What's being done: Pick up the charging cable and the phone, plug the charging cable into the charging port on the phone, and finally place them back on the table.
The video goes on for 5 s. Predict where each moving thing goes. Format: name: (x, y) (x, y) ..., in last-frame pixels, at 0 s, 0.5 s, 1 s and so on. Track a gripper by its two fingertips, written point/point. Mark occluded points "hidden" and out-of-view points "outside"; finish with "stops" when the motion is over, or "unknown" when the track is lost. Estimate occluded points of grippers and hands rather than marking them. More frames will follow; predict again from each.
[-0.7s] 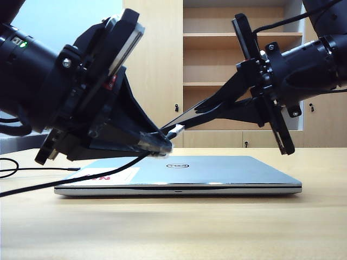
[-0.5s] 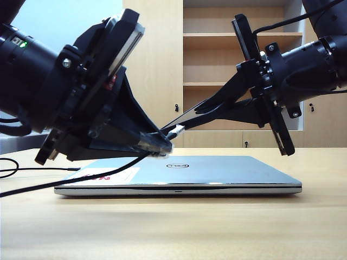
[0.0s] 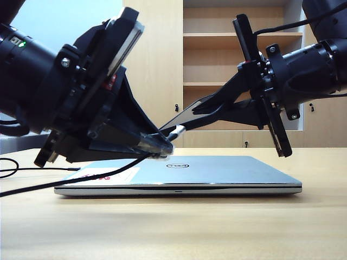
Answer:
black charging cable: (90, 178) (93, 186) (96, 194) (111, 186) (146, 195) (159, 201) (161, 205) (156, 204) (152, 204) stops
black smartphone: (194, 117) (194, 120) (195, 123) (232, 121) (293, 114) (317, 121) (321, 142) (324, 162) (325, 174) (324, 178) (324, 178)
robot's left gripper: (169, 151)/(172, 148) (170, 148)/(174, 145) (161, 146)/(191, 118) (168, 95)/(169, 94) (130, 80)/(132, 78) (127, 81)/(129, 80) (127, 81)/(129, 80) (127, 81)/(130, 79) (127, 80)/(130, 79) (117, 39)/(119, 37) (84, 37)/(86, 35)
robot's right gripper: (192, 112)/(194, 116) (192, 113)/(194, 118) (192, 118)/(194, 122) (228, 125)/(230, 129) (293, 118)/(296, 120) (315, 125)/(318, 128) (318, 161)/(321, 163) (315, 167)/(332, 180) (331, 129)/outside (337, 61)/(338, 62) (325, 22)/(326, 22)

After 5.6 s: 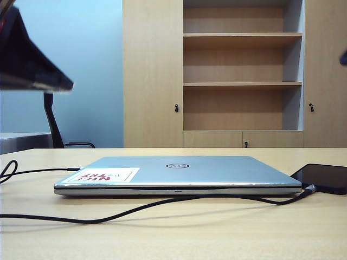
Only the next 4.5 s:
robot's left gripper: (69, 84)/(71, 83) (63, 112)/(65, 111) (62, 77)/(64, 76) outside outside outside stops
robot's right gripper: (346, 59)/outside outside outside outside outside outside outside outside outside outside

